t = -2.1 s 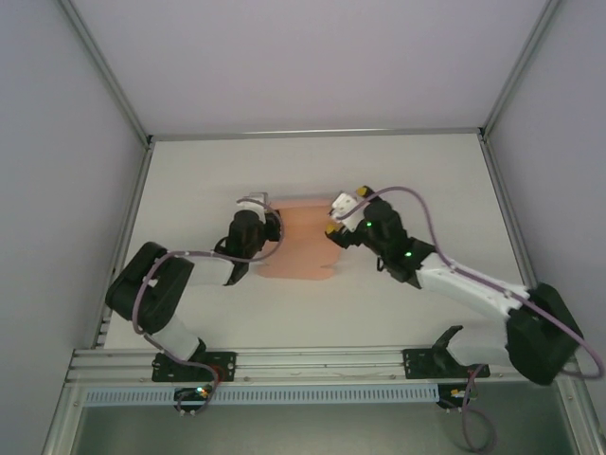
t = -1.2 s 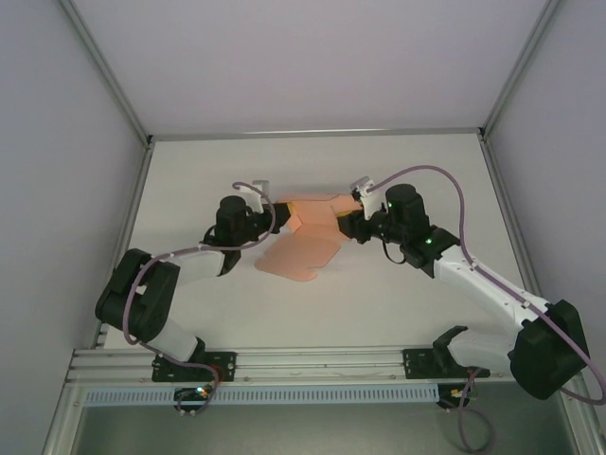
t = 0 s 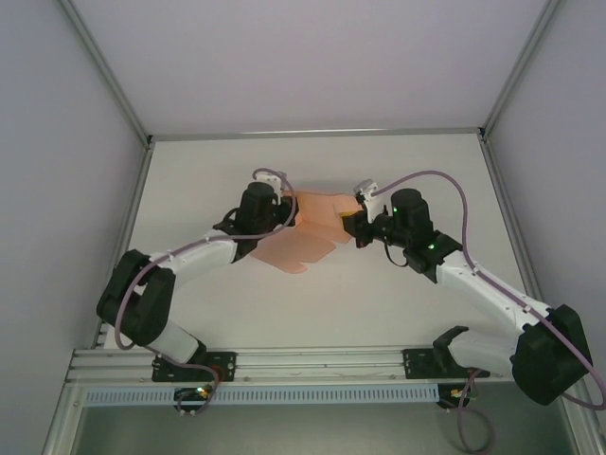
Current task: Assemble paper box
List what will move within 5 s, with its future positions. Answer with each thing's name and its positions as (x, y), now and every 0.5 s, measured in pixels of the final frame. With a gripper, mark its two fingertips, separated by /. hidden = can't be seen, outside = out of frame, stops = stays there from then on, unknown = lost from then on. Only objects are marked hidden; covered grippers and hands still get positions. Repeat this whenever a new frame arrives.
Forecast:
orange paper box: (304, 228) (293, 234) (293, 236) (290, 240) (287, 242) (285, 242) (285, 245) (290, 244) (282, 238) stops
robot's left gripper: (293, 197)/(294, 197) (267, 202)/(268, 202) (258, 200)/(260, 200) (258, 204)/(259, 204) (259, 207)/(260, 207) (258, 207)/(259, 207) (262, 207)/(263, 208) (264, 208)/(265, 208) (253, 206)/(254, 206) (251, 202)/(251, 202) (257, 206)/(258, 206)
robot's right gripper: (338, 214)/(339, 213) (336, 215)/(344, 208) (335, 187)/(361, 170) (323, 205)/(348, 186) (313, 209)/(338, 189) (334, 204)/(361, 188) (321, 222)/(342, 202) (305, 210)/(335, 193) (330, 217)/(364, 201) (341, 239)/(372, 224) (322, 226)/(352, 210)

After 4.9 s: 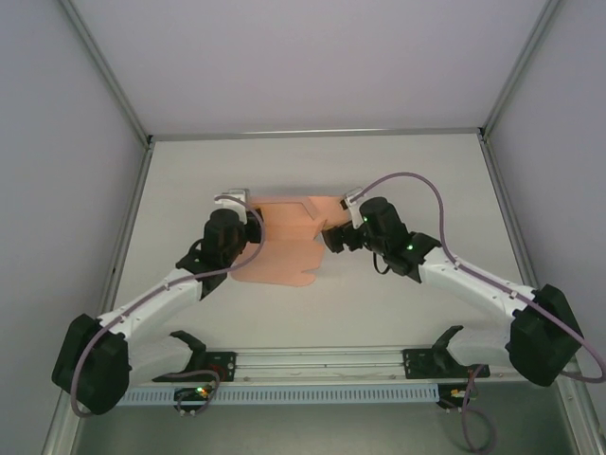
robot's right gripper: (326, 227)/(357, 211) (306, 224)/(337, 209) (316, 218)/(350, 202) (333, 210)/(351, 199) (326, 211)/(327, 211) (303, 223)/(310, 220) (297, 224)/(318, 212) (359, 203)/(388, 195) (333, 230)/(345, 223) (314, 236)/(325, 225) (302, 241)/(315, 224)

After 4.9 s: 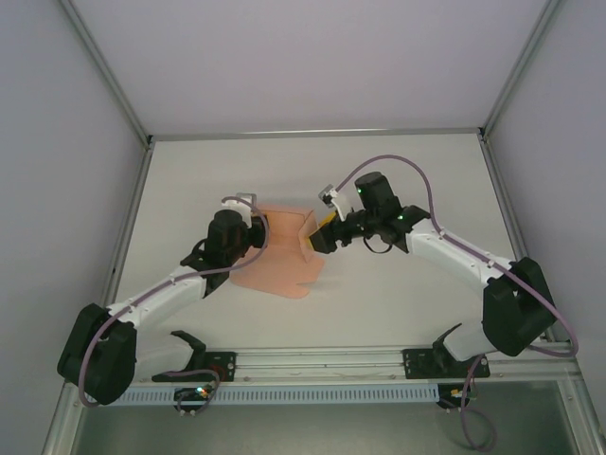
orange paper box: (279, 249) (281, 248) (283, 247) (287, 242) (293, 236) (302, 235) stops
robot's left gripper: (263, 212)/(264, 212) (263, 211)/(264, 211) (264, 211)/(265, 211) (263, 209)/(264, 209) (261, 208)/(262, 208) (274, 204)/(276, 204) (270, 204)/(271, 204) (273, 204)/(274, 204) (275, 203)/(276, 203) (274, 205)/(275, 205) (279, 207)/(280, 207)
robot's right gripper: (305, 239)/(317, 224) (300, 244)/(314, 224) (296, 238)/(314, 219) (303, 224)/(323, 213) (310, 214)/(315, 211) (325, 202)/(332, 200) (328, 225)/(352, 210) (354, 208)/(376, 199) (327, 218)/(337, 209) (311, 216)/(326, 207) (325, 207)/(330, 205)

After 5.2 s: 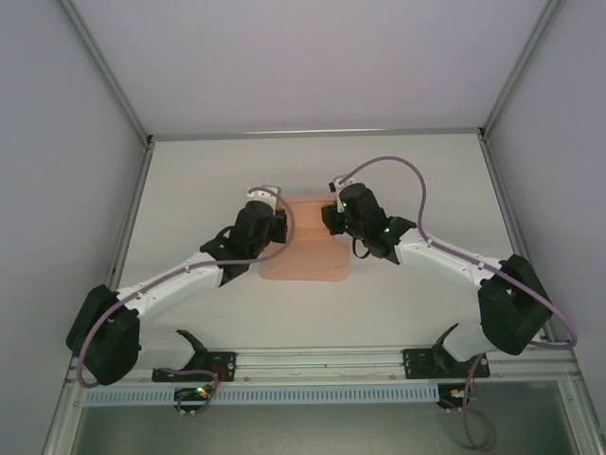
orange paper box: (305, 238) (306, 241) (313, 235) (322, 229) (325, 229) (316, 232) (305, 236) (311, 240) (285, 263) (295, 265) (296, 262)
robot's left gripper: (279, 207)/(280, 207) (280, 207)/(281, 207) (283, 206)/(284, 206) (285, 203)/(286, 203) (287, 203)/(288, 203) (277, 205)/(278, 205) (274, 206)/(275, 206) (285, 204)/(286, 204) (295, 225)/(296, 226) (305, 241)/(305, 248) (308, 230)/(308, 249)
robot's right gripper: (326, 206)/(331, 205) (325, 219)/(336, 214) (337, 209)/(338, 208) (345, 198)/(346, 198) (346, 194)/(347, 194) (327, 200)/(351, 192) (329, 201)/(357, 191) (327, 211)/(352, 205) (354, 213)/(388, 209) (380, 224)/(414, 227) (380, 225)/(414, 228)

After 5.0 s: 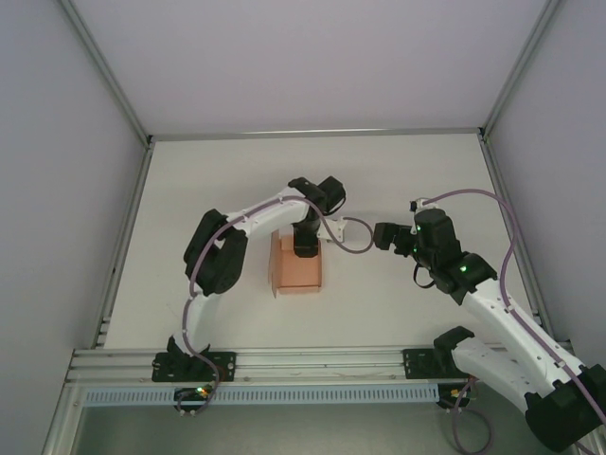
orange paper box: (296, 262) (298, 260) (300, 258) (304, 253) (313, 231) (322, 210) (323, 200) (320, 198) (319, 199) (324, 202) (329, 203)
robot's left gripper: (308, 230)/(308, 249) (302, 221)/(304, 236) (303, 238)/(304, 244) (300, 231)/(300, 232) (293, 169)/(293, 170) (295, 168)/(296, 168) (291, 166)/(292, 167) stops
robot's right gripper: (380, 225)/(414, 228) (380, 225)/(413, 229) (380, 226)/(414, 229) (379, 231)/(412, 234) (340, 223)/(365, 227) (343, 196)/(353, 199) (340, 191)/(349, 194) (335, 187)/(348, 192) (338, 187)/(358, 191) (334, 184)/(347, 187) (346, 180)/(346, 181)

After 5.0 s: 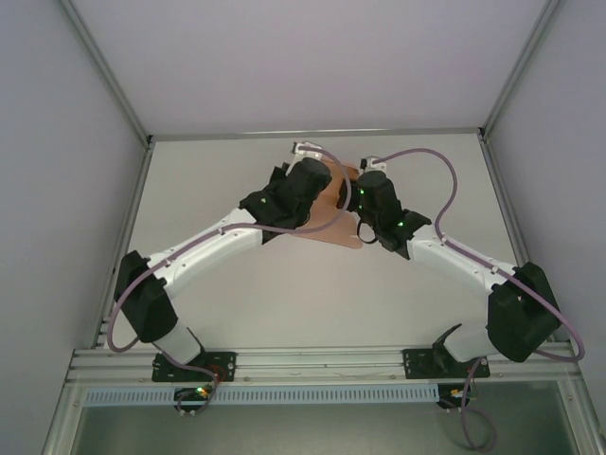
orange paper box: (329, 203) (312, 187) (311, 188) (318, 198) (318, 206) (311, 208) (314, 220) (319, 234) (324, 248) (330, 235) (331, 226)
robot's left gripper: (291, 163)/(292, 164) (296, 142)/(296, 143) (293, 144)/(294, 144) (304, 147)/(304, 147) (301, 166)/(302, 167) (292, 164)/(298, 166) (273, 165)/(305, 175) (279, 172)/(309, 184) (212, 191)/(247, 189) (210, 193)/(245, 190) (205, 196)/(239, 191)
robot's right gripper: (346, 180)/(346, 181) (350, 172)/(351, 172) (348, 171)/(349, 171) (355, 179)/(356, 179) (352, 196)/(353, 196) (345, 195)/(346, 195) (347, 198)/(348, 198) (346, 195)/(347, 195) (334, 222)/(335, 222) (325, 222)/(325, 221) (317, 212)/(316, 211)

